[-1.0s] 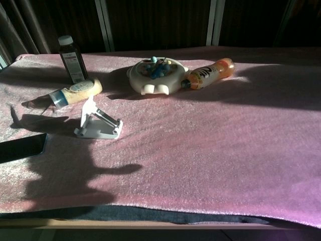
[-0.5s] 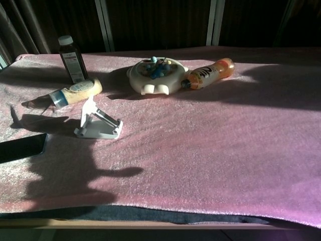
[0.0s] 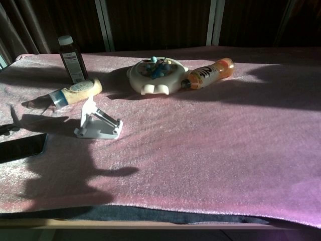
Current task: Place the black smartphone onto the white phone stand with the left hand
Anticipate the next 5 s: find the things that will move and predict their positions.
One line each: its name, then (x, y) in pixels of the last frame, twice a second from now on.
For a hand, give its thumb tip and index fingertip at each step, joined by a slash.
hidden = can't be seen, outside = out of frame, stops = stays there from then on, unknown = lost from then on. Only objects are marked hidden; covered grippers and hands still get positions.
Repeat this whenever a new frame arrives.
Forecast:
black smartphone: (18, 149) (18, 148) (18, 150) (17, 152) (16, 150) (16, 149) (18, 144) (14, 122) (16, 94) (57, 82) (67, 81)
left robot hand: (0, 162)/(19, 129) (10, 163)/(20, 135) (14, 165)/(21, 139) (13, 165)/(21, 140) (13, 164)/(19, 140) (13, 163)/(19, 139) (16, 159)/(26, 133) (15, 134)/(25, 107) (14, 98)/(21, 70) (53, 88)/(66, 59) (61, 88)/(75, 58)

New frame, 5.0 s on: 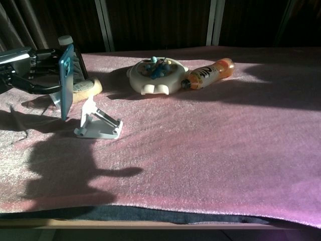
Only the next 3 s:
black smartphone: (67, 81) (82, 86) (88, 95) (89, 99) stops
left robot hand: (61, 88)/(75, 58) (76, 91)/(93, 64) (82, 100)/(98, 75) (84, 104)/(100, 79) (83, 108)/(101, 82) (84, 114)/(102, 85) outside

